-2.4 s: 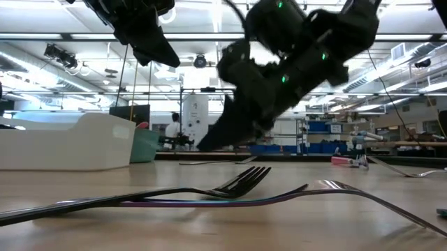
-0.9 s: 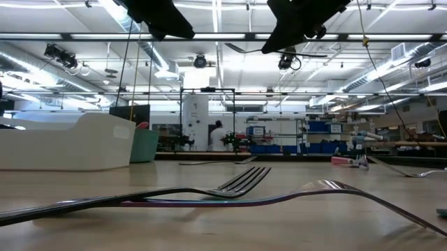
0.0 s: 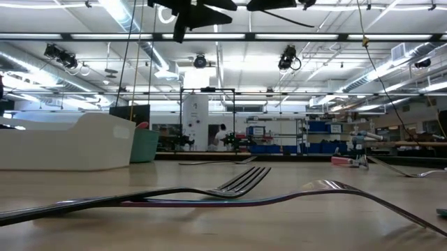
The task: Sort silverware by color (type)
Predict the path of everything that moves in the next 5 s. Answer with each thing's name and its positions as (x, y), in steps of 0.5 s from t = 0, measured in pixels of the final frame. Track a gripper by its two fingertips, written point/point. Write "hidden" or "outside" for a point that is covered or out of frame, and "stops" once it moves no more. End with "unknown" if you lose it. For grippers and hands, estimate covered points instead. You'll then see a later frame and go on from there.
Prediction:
dark metal fork: (268, 13) (266, 10) (260, 14) (254, 19) (209, 14) (22, 14) hidden hidden hidden hidden hidden
robot's left gripper: (231, 19)/(236, 8) (237, 1)/outside outside outside outside outside outside outside outside outside outside
robot's right gripper: (251, 10)/(251, 10) (249, 4)/(249, 4) (247, 4)/(248, 4) outside outside outside (243, 17)/(247, 20) (244, 18)/(247, 21) stops

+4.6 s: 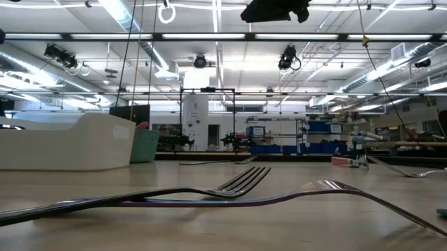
pink-handled fork: (432, 172) (432, 172) (432, 172) (432, 172) (432, 172) (432, 172) (432, 172) (433, 172) (441, 174) stops
robot's left gripper: outside outside outside outside (63, 58)/(43, 46) (105, 57)/(92, 49) (129, 39)/(118, 29) (141, 45)/(132, 37) stops
robot's right gripper: (244, 18)/(247, 21) (243, 21)/(247, 23) (244, 23)/(248, 25) (247, 22)/(248, 29) (292, 83)/(293, 85) (372, 125)/(372, 125) (418, 152)/(414, 150) outside/(442, 174) (443, 170)/(438, 168) outside outside

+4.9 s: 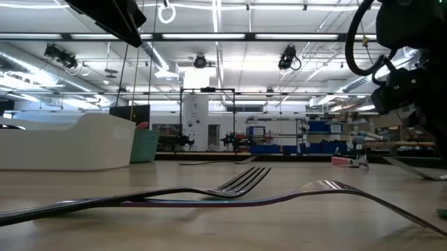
pink-handled fork: (444, 175) (440, 174) (373, 121) (305, 67) (263, 25) (270, 8) (259, 4) (251, 6) (230, 6) (193, 33) (153, 67)
robot's left gripper: (141, 45)/(132, 37) (141, 45)/(132, 37) (159, 60)/(156, 56) (190, 70)/(190, 68) (230, 21)/(232, 14) outside outside outside outside outside (161, 63)/(161, 63)
robot's right gripper: outside (446, 185)/outside (373, 154)/(373, 154) (285, 73)/(286, 73) (247, 0)/(247, 1) outside outside outside outside outside outside

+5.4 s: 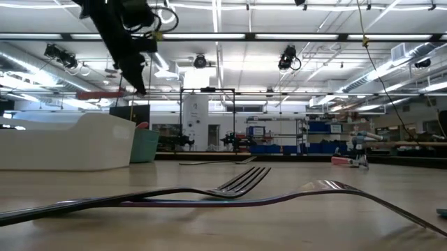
pink-handled fork: (120, 94) (116, 122) hidden hidden hidden hidden hidden hidden hidden hidden hidden
robot's left gripper: (144, 94)/(144, 94) (136, 116)/(136, 116) (138, 113)/(138, 113) (148, 89)/(149, 87) (159, 66)/(158, 62) (135, 37)/(133, 31) (137, 31)/(133, 20) (181, 104)/(186, 89) (187, 153)/(193, 139) (180, 155)/(186, 141) (177, 183)/(183, 174)
robot's right gripper: outside outside outside outside/(248, 0) outside outside outside outside outside outside outside

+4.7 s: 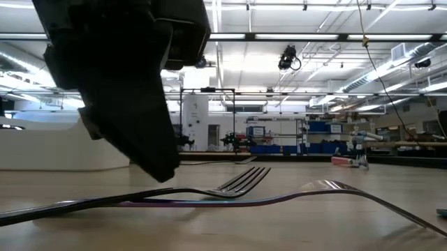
dark metal fork: (131, 197) (123, 197) (124, 192) (123, 159) (115, 92) (76, 6) (3, 14) hidden hidden hidden hidden
robot's left gripper: (173, 173)/(179, 163) (177, 197)/(183, 190) (167, 206)/(171, 207) (175, 204)/(175, 204) (181, 129)/(181, 129) outside outside outside outside outside (96, 37)/(94, 34)
robot's right gripper: outside outside outside outside outside outside outside outside outside outside (275, 53)/(276, 54)

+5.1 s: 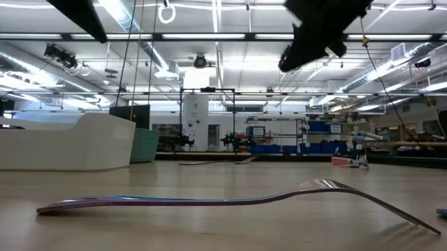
pink-handled fork: (350, 162) (350, 162) (350, 162) (350, 162) (350, 162) (350, 162) (350, 162) (346, 161) (306, 102) (286, 25) (284, 1)
robot's left gripper: (106, 42)/(104, 40) (126, 66)/(125, 68) (132, 85)/(132, 87) (133, 90)/(133, 92) (135, 91)/(134, 93) (136, 91)/(136, 92) (137, 91)/(137, 93) (137, 91)/(137, 93) (156, 90)/(156, 89) (224, 27)/(224, 20) outside
robot's right gripper: (283, 69)/(284, 70) (298, 99)/(299, 98) (312, 126)/(313, 126) (322, 134)/(324, 134) (339, 140)/(346, 140) (344, 160)/(353, 160) (346, 163)/(353, 163) (341, 162)/(343, 162) (291, 111)/(293, 112) (280, 0)/(280, 3) outside

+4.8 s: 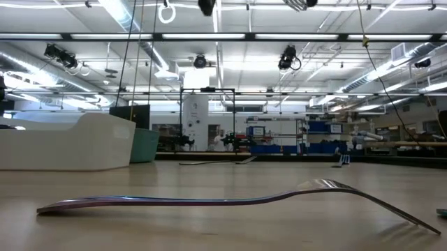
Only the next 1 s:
pink-handled fork: (288, 1) (280, 1) (271, 1)

